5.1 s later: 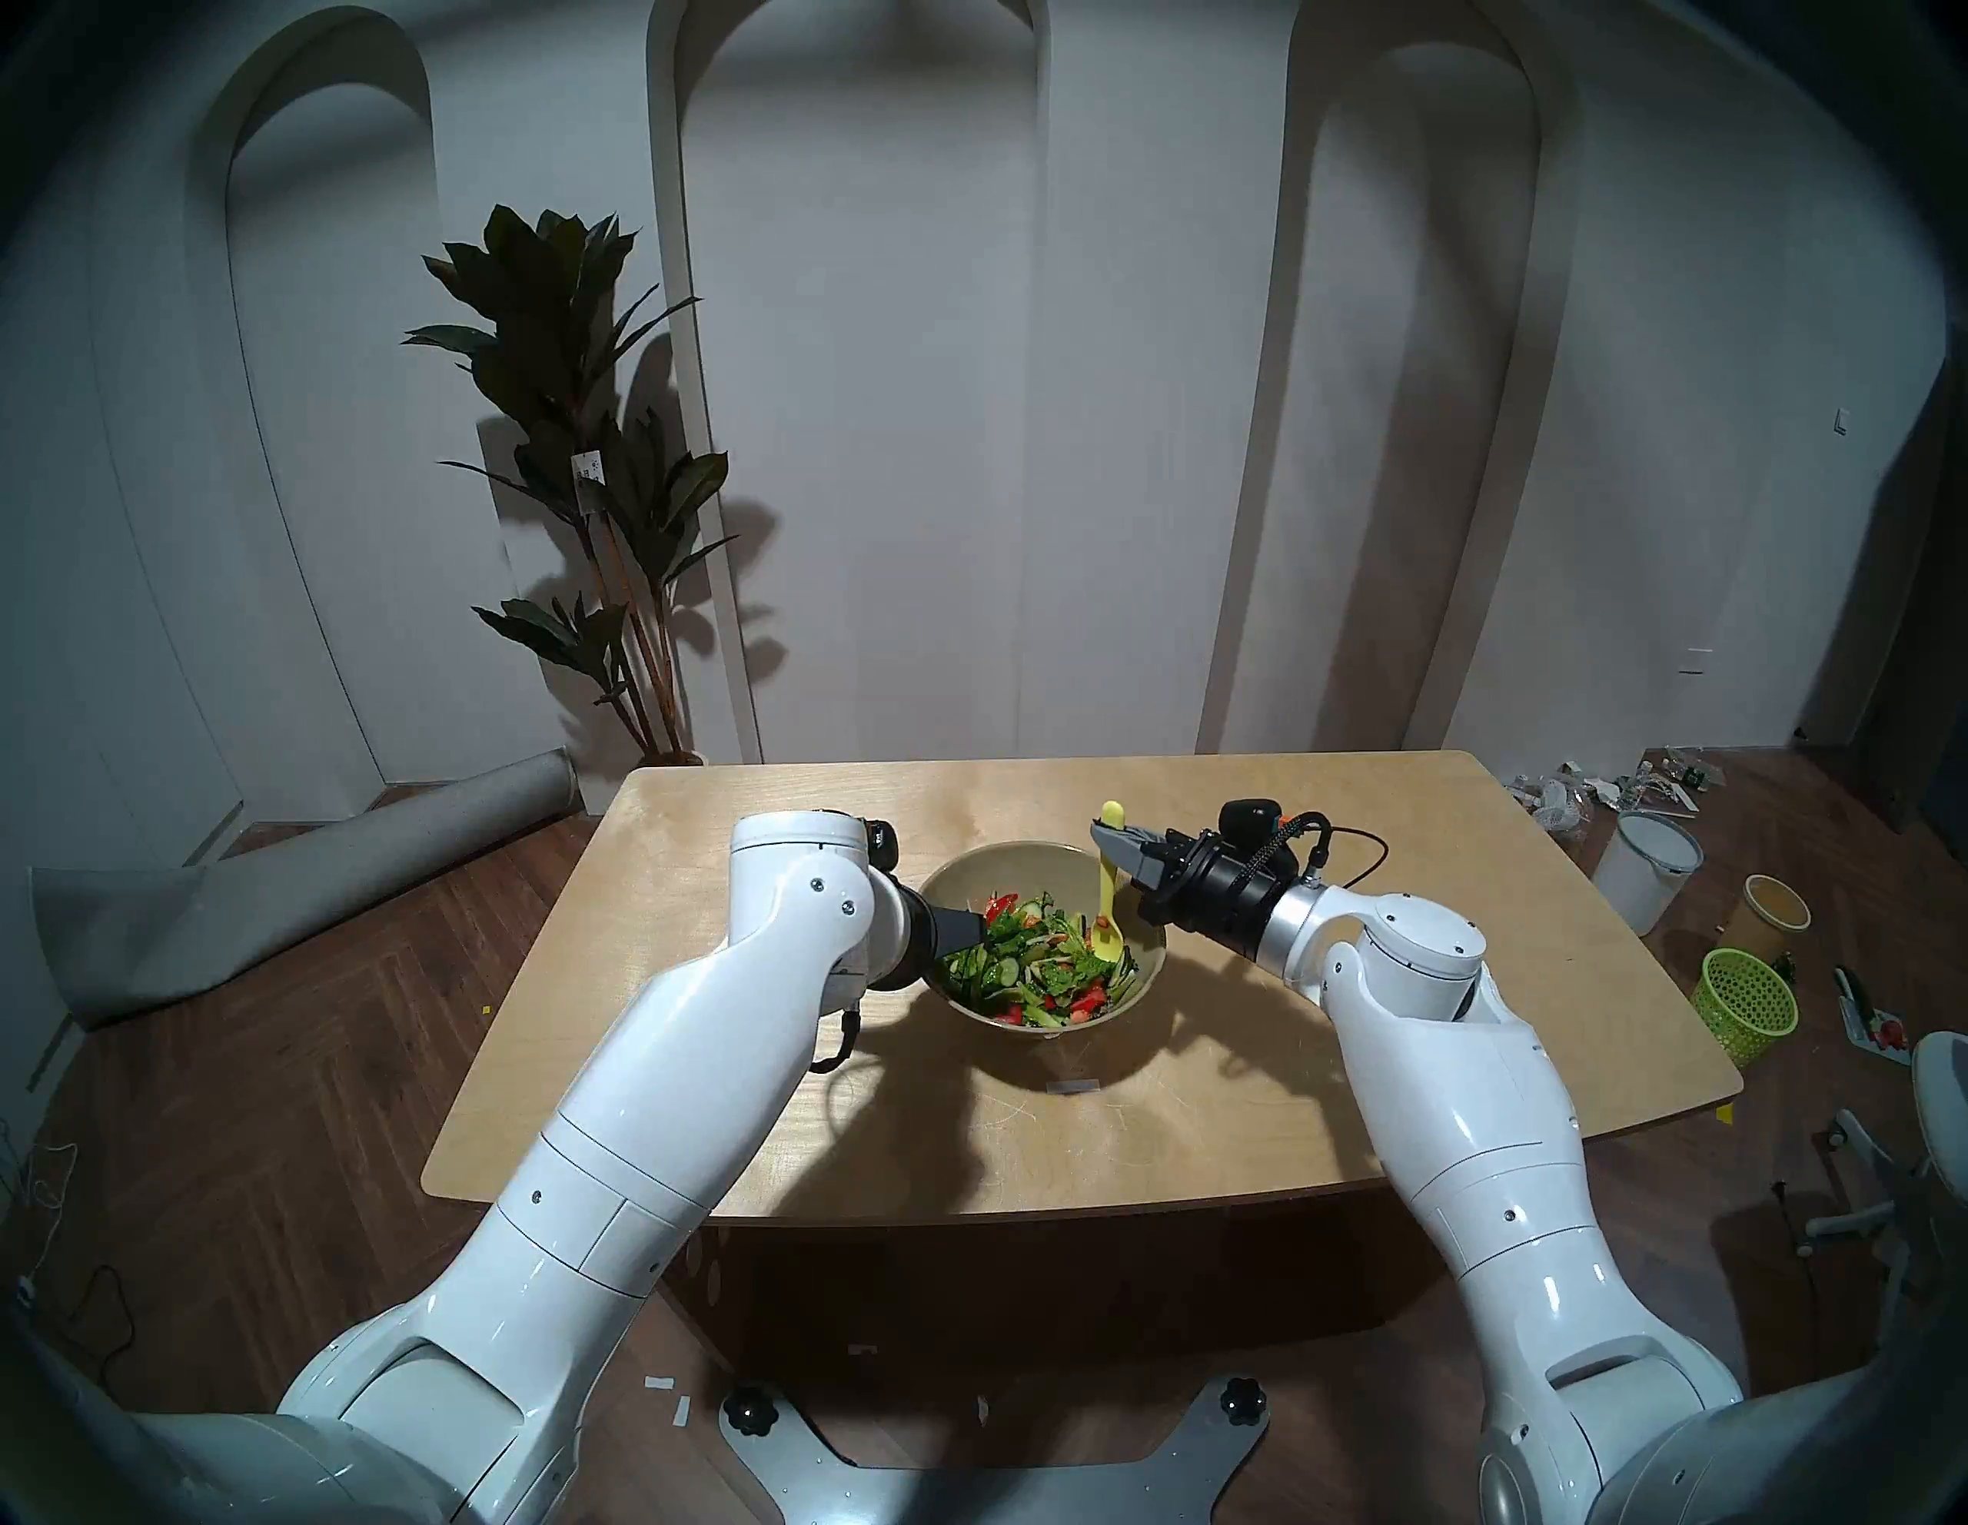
yellow plastic spoon: [1107, 889] [1088, 903] [1095, 889] [1121, 852] [1117, 844] [1059, 869] [1027, 863] [1028, 844] [1004, 821] [966, 838] [991, 862]
robot's right gripper: [1089, 836]/[1088, 836] [1069, 855]/[1068, 855] [1096, 829]/[1095, 829] [1143, 785]/[1141, 785] [1111, 793]/[1109, 793] [1027, 830]/[1025, 831] [1004, 796]/[1002, 795] [1045, 779]/[1044, 778] [999, 762]/[997, 761] [939, 787]/[937, 787] [968, 821]/[967, 822]

